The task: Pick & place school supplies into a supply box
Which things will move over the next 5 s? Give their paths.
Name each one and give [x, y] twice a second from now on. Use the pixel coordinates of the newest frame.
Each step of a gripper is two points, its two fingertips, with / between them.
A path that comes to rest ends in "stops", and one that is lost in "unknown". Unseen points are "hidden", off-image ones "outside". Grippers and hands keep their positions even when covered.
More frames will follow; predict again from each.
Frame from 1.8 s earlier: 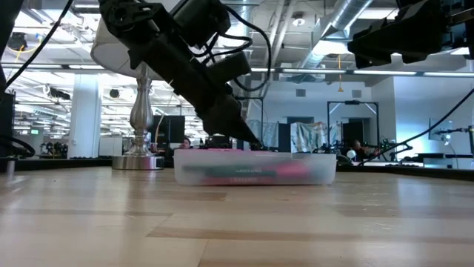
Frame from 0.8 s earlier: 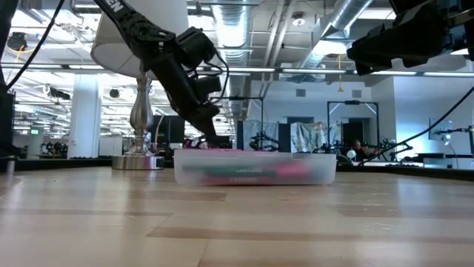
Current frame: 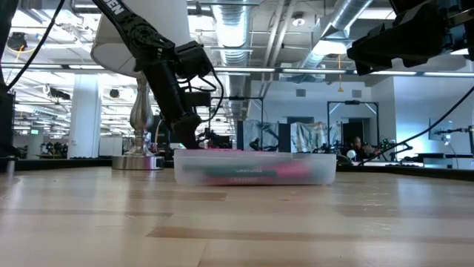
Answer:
clear supply box with pink lid: [255, 167] [262, 168] [264, 170] stops
robot's left gripper: [191, 147]/[196, 152] [190, 153]/[193, 157] [180, 161]/[181, 163] [175, 163]/[175, 165] [171, 164]/[171, 166] [171, 164]/[171, 166] [171, 162]/[170, 166] [159, 164]/[157, 168] [149, 161]/[145, 168] [150, 155]/[149, 163] [157, 160]/[155, 166]
robot's right gripper: [360, 48]/[348, 53] [360, 48]/[348, 54] [380, 54]/[366, 63] [423, 71]/[406, 83] [440, 134]/[425, 143] [423, 142]/[412, 150] [422, 142]/[411, 150] [428, 146]/[416, 154] [433, 167]/[418, 174] [428, 164]/[412, 170] [429, 165]/[413, 171]

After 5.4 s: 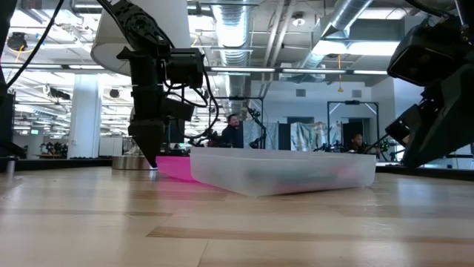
robot's left gripper: [157, 160]/[156, 166] [158, 160]/[155, 167] [159, 161]/[156, 167] [161, 165]/[154, 169] [175, 162]/[168, 166] [176, 161]/[170, 166] [176, 161]/[170, 166] [174, 158]/[172, 164] [175, 159]/[172, 164] stops
robot's right gripper: [425, 159]/[409, 166] [425, 159]/[409, 166] [412, 157]/[399, 164] [413, 156]/[401, 164] [398, 192]/[388, 197] [394, 192]/[384, 197] stops

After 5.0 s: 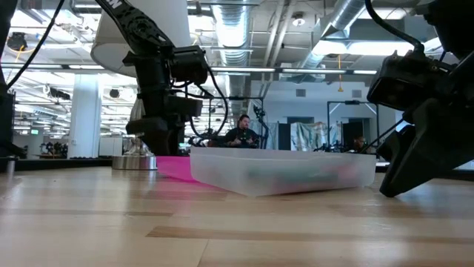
clear supply box with pink lid: [267, 171] [267, 171] [267, 171] [267, 171] [269, 171] [269, 170] [269, 169] [269, 168] [268, 165] [263, 154] [258, 144]
robot's left gripper: [176, 160]/[168, 165] [179, 161]/[168, 166] [190, 161]/[179, 165] [185, 170]/[173, 175] [199, 177]/[187, 182] [198, 179]/[187, 183] [203, 167]/[190, 170] [206, 164]/[191, 168] [207, 161]/[191, 164] [215, 123]/[198, 127] [221, 114]/[202, 119]
robot's right gripper: [393, 192]/[383, 197] [392, 192]/[383, 196] [392, 192]/[383, 196] [382, 190]/[374, 195] [371, 187]/[365, 191] [366, 187]/[361, 190] [368, 188]/[362, 191] [368, 189]/[362, 192] [368, 189]/[363, 192] [368, 189]/[363, 192] [361, 187]/[356, 189]

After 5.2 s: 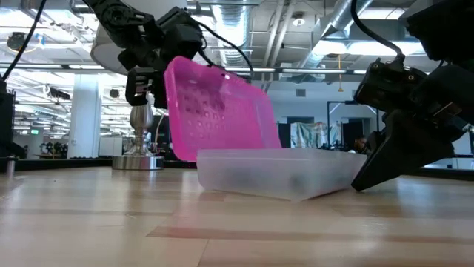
clear supply box with pink lid: [256, 139] [255, 132] [256, 134] [261, 159] [260, 159] [260, 159] [260, 159] [260, 159] [260, 159] [264, 159] [265, 159]
robot's left gripper: [223, 111]/[205, 115] [233, 93]/[213, 99] [240, 77]/[220, 80] [243, 71]/[224, 69] [249, 77]/[239, 70] [250, 86]/[248, 81] [248, 91]/[248, 86] [247, 92]/[248, 87] [247, 92]/[247, 88] [248, 89]/[247, 84] [205, 111]/[180, 101]
robot's right gripper: [357, 186]/[353, 189] [354, 185]/[350, 187] [333, 181]/[331, 182] [312, 177]/[314, 178] [309, 144]/[311, 144] [278, 75]/[280, 78] [269, 120]/[271, 123] [271, 132]/[273, 135] [274, 140]/[276, 142] [274, 123]/[275, 124] [290, 132]/[289, 132]

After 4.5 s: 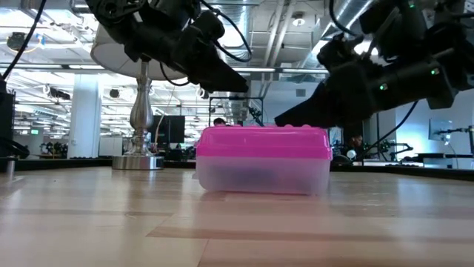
clear supply box with pink lid: [264, 159] [265, 159] [270, 160] [270, 160] [264, 160] [271, 160] [277, 159] [279, 159] [275, 158] stops
robot's left gripper: [248, 89]/[247, 84] [205, 111]/[180, 101] [193, 133]/[174, 131] [196, 133]/[182, 132] [207, 148]/[197, 151] [231, 170]/[224, 176] [230, 169]/[226, 175] [230, 169]/[228, 173] [226, 170]/[225, 174] stops
robot's right gripper: [274, 123]/[275, 124] [290, 132]/[289, 132] [302, 116]/[297, 115] [346, 139]/[341, 138] [328, 163]/[326, 162] [322, 163]/[321, 161] [315, 162]/[315, 159] [311, 161]/[311, 158] [310, 159]/[310, 157] [312, 162]/[312, 159] [315, 165]/[315, 162]

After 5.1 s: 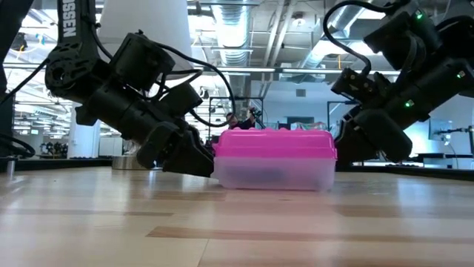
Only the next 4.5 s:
robot's left gripper: [225, 170]/[225, 175] [221, 176]/[220, 182] [221, 176]/[219, 182] [217, 182]/[216, 187] [204, 184]/[202, 189] [197, 130]/[195, 133] [160, 51]/[153, 45] [142, 69]/[134, 64] [126, 68]/[112, 63] [125, 64]/[112, 59]
robot's right gripper: [316, 167]/[316, 164] [318, 169]/[318, 166] [313, 164]/[314, 161] [320, 171]/[321, 168] [321, 172]/[321, 169] [338, 134]/[337, 131] [361, 65]/[356, 67] [352, 75]/[347, 76] [356, 83]/[351, 84] [364, 54]/[359, 55]

